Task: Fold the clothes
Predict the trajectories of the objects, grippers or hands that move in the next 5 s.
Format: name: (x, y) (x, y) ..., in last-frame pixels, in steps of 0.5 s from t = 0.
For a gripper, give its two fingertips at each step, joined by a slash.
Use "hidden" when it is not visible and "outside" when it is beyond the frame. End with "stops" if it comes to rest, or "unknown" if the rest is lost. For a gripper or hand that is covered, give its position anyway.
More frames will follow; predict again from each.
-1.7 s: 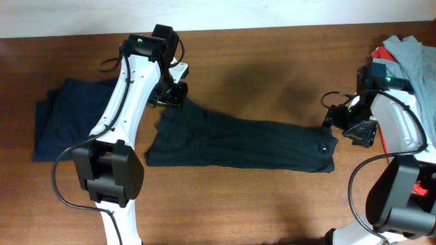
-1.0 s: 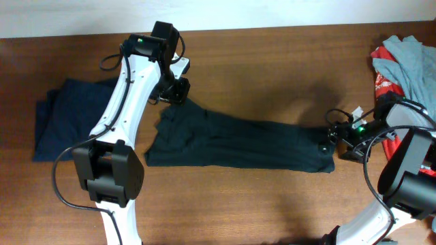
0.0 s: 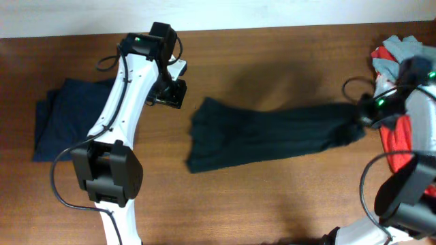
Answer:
dark green-black shirt: (266, 133) (254, 135) (252, 135) (252, 135) (255, 136) (259, 137) (262, 137) (266, 137) stops
robot's left gripper: (162, 102)/(180, 106) (129, 75)/(147, 76) (129, 76)/(148, 77) (134, 76)/(153, 77) (147, 74)/(166, 77) (147, 76)/(166, 78) (147, 73)/(166, 76) (147, 73)/(166, 76) (147, 73)/(166, 76) (167, 67)/(188, 71) (240, 98)/(256, 106)
robot's right gripper: (355, 119)/(355, 119) (296, 104)/(297, 104) (222, 127)/(236, 125) (284, 105)/(311, 113) (284, 127)/(299, 133) (282, 136)/(285, 137) (310, 114)/(312, 115) (257, 133)/(260, 132) (251, 130)/(269, 126) (290, 109)/(315, 116) (283, 138)/(304, 147)

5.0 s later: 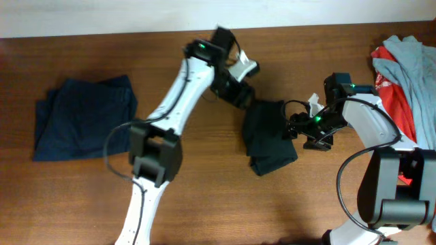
dark green-black shirt: (268, 137) (273, 139) (277, 142) (279, 143) (280, 144) (233, 105) (160, 78) (109, 78) (113, 81) (101, 98) (83, 112)
robot's left gripper: (240, 98)/(256, 106) (243, 115)/(259, 121) (259, 126)/(274, 130) (264, 127)/(278, 130) (283, 140)/(284, 140) (249, 118)/(252, 118) (151, 61)/(154, 59) (101, 79)/(103, 76) (113, 79)/(116, 76) (92, 109)/(94, 105) (83, 119)/(85, 115)
robot's right gripper: (283, 138)/(304, 147) (275, 129)/(293, 136) (284, 134)/(284, 134) (288, 148)/(288, 148) (288, 149)/(288, 149) (294, 134)/(294, 134) (298, 125)/(298, 125) stops

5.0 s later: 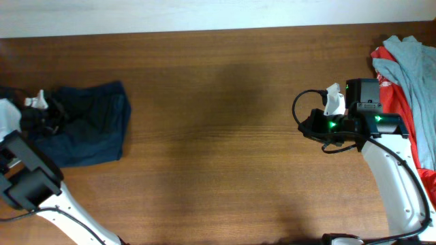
dark green-black shirt: (82, 112) (73, 117) (70, 119) stops
robot's left gripper: (80, 120)/(83, 116) (43, 113)/(57, 97) (52, 106)/(52, 106) (71, 139)/(71, 139) (45, 100)/(54, 95) (102, 79)/(123, 83) (102, 82)/(144, 92) stops
robot's right gripper: (300, 127)/(300, 127) (300, 127)/(300, 127) (300, 127)/(300, 127) (300, 129)/(300, 129) (300, 129)/(300, 129) (318, 89)/(321, 90) (331, 78)/(372, 81) (329, 77)/(370, 80) (323, 75)/(362, 79) (317, 76)/(353, 81) (316, 76)/(352, 81)

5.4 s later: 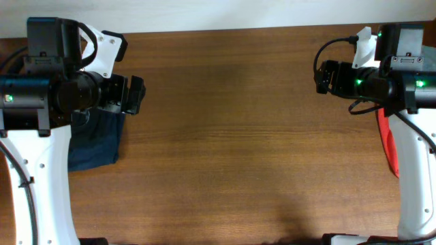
robot's left gripper: (102, 82)/(145, 92) (102, 82)/(145, 92) (102, 82)/(144, 92) (102, 82)/(145, 92) (102, 82)/(145, 92) (102, 82)/(144, 92) (102, 82)/(144, 92) (102, 82)/(144, 92) (102, 82)/(144, 92) (103, 82)/(145, 92) (83, 82)/(134, 97)
robot's right gripper: (316, 76)/(352, 81) (316, 75)/(352, 80) (316, 75)/(352, 80) (316, 75)/(352, 80) (316, 75)/(352, 80) (339, 96)/(386, 95) (307, 143)/(344, 136) (295, 166)/(328, 158) stops

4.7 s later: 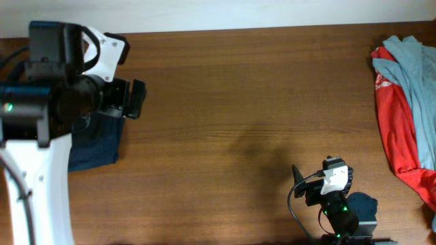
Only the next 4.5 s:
robot's left gripper: (101, 82)/(144, 94) (81, 105)/(132, 117) (111, 153)/(151, 160) (120, 170)/(157, 176) (123, 166)/(159, 171) stops

